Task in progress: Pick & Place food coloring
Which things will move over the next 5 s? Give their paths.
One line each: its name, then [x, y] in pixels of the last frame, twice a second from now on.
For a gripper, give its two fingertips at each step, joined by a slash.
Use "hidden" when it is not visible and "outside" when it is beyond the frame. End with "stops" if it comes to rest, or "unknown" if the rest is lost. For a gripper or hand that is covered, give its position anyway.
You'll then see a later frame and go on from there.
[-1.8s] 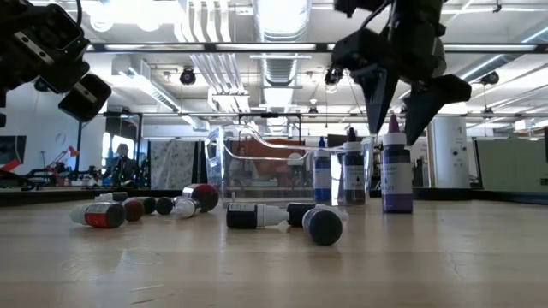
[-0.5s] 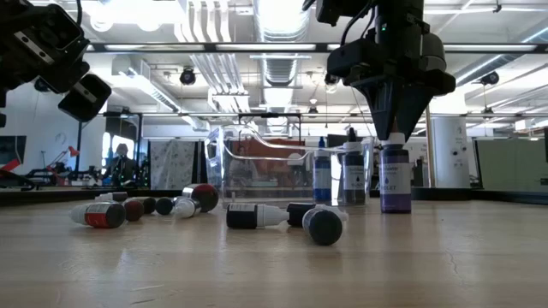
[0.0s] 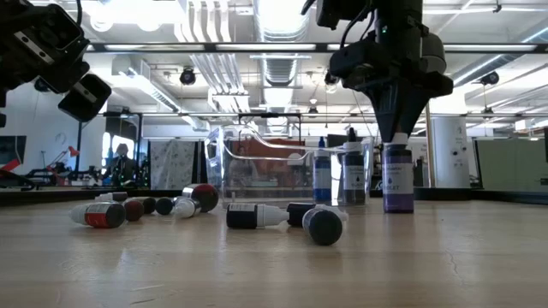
large violet food coloring bottle: [397, 169] [351, 130] [315, 108] [325, 152] [334, 171] stops
robot's left gripper: [79, 48]/[56, 25] [79, 33]/[57, 8] [82, 24]/outside [121, 70]/[115, 49] [134, 58]/[129, 37] [146, 65]/[142, 45] [149, 128]/[152, 118] [189, 165]/[182, 169] [196, 186]/[188, 193] [186, 173]/[177, 177] [203, 186]/[193, 191]
robot's right gripper: [390, 143]/[400, 144] [355, 61]/[364, 66] [318, 91]/[326, 93] [318, 127]/[328, 128] [327, 146]/[336, 144] [334, 126]/[347, 124] [366, 100]/[380, 99] [382, 101]/[395, 100] [383, 102]/[394, 100] stops

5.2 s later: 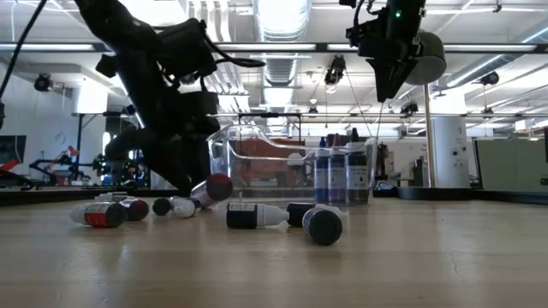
large red food coloring bottle: [210, 191] [208, 190] [206, 190] [208, 191] [223, 198] [222, 198] [215, 198] [218, 198] [211, 198] [218, 199] [216, 199]
small blue food coloring bottle: [182, 207] [178, 207] [173, 207] [169, 207] [169, 207] [168, 207] [166, 207] stops
small dark food coloring bottle: [162, 206] hidden hidden hidden hidden hidden hidden hidden hidden [180, 204] [180, 204]
robot's left gripper: [202, 185]/[193, 190] [189, 178]/[179, 181] [212, 168]/[202, 173] [215, 185]/[205, 191] [217, 181]/[207, 186] [203, 189]/[192, 193] [201, 184]/[189, 187] [206, 178]/[197, 184] [192, 186]/[180, 192] [203, 157]/[193, 163] [214, 166]/[204, 173]
robot's right gripper: [382, 102]/[390, 99] [380, 102]/[388, 99] [380, 103]/[389, 100] [383, 112]/[392, 107] stops

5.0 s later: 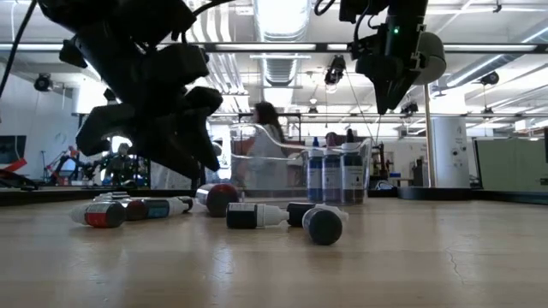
large red food coloring bottle: [216, 199] [216, 199] [221, 199] [189, 198] [176, 197] [166, 195] [158, 194] [159, 195] [161, 194] [160, 173] [119, 162]
robot's left gripper: [215, 166]/[204, 172] [219, 170]/[202, 180] [233, 186]/[216, 198] [201, 195]/[185, 203] [189, 189]/[181, 196] [163, 151]/[160, 155] [142, 166]/[131, 170] [139, 190]/[126, 196] [145, 189]/[132, 194] [145, 181]/[141, 182] [94, 118]/[91, 118]
robot's right gripper: [382, 115]/[392, 110] [382, 115]/[392, 110] [382, 115]/[392, 110] [379, 114]/[390, 109] [378, 114]/[388, 109] [375, 113]/[386, 109] [372, 113]/[383, 108] [369, 112]/[381, 108] [372, 116]/[383, 112] [375, 121]/[386, 116] [375, 125]/[387, 123]

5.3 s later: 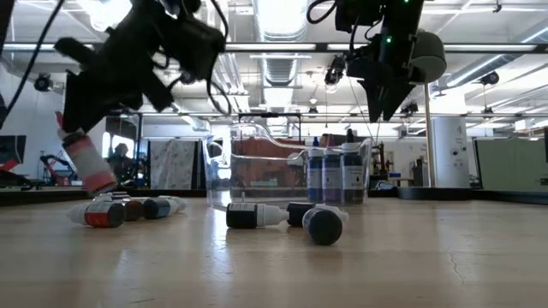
large red food coloring bottle: [86, 158] [97, 162] [107, 153] [92, 102] [51, 33] hidden hidden hidden hidden hidden hidden
robot's left gripper: [76, 136]/[73, 135] [50, 154]/[48, 153] [98, 139]/[98, 138] [75, 81]/[77, 77] outside outside outside outside outside outside outside
robot's right gripper: [374, 123]/[386, 121] [371, 121]/[382, 119] [363, 121]/[371, 118] [361, 121]/[367, 118] [365, 123]/[368, 122] [375, 126]/[379, 125] [364, 124]/[369, 123] stops

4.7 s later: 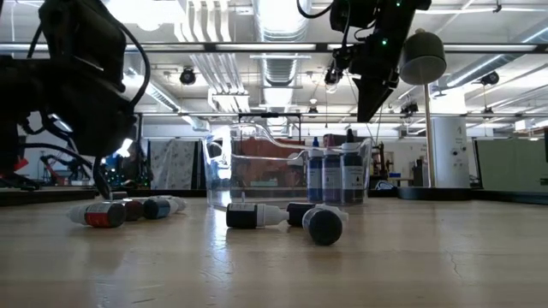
robot's right gripper: [361, 123]/[365, 122] [360, 123]/[365, 122] [359, 123]/[364, 123] [361, 126]/[366, 125] [361, 126]/[366, 125] [360, 126]/[366, 125] [357, 125]/[363, 124] [358, 127]/[364, 125] [359, 127]/[364, 125] [349, 115]/[357, 115] [341, 104]/[352, 107]

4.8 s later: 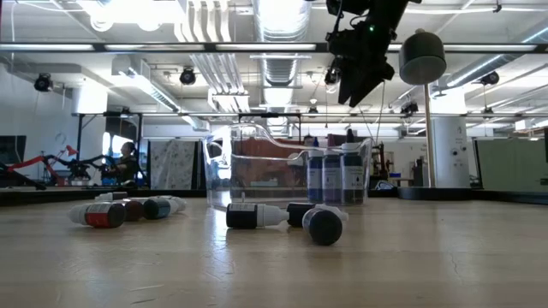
robot's right gripper: [341, 105]/[351, 107] [341, 104]/[352, 107] [341, 104]/[352, 107] [341, 105]/[352, 107] [342, 106]/[352, 108] [347, 112]/[356, 114] stops

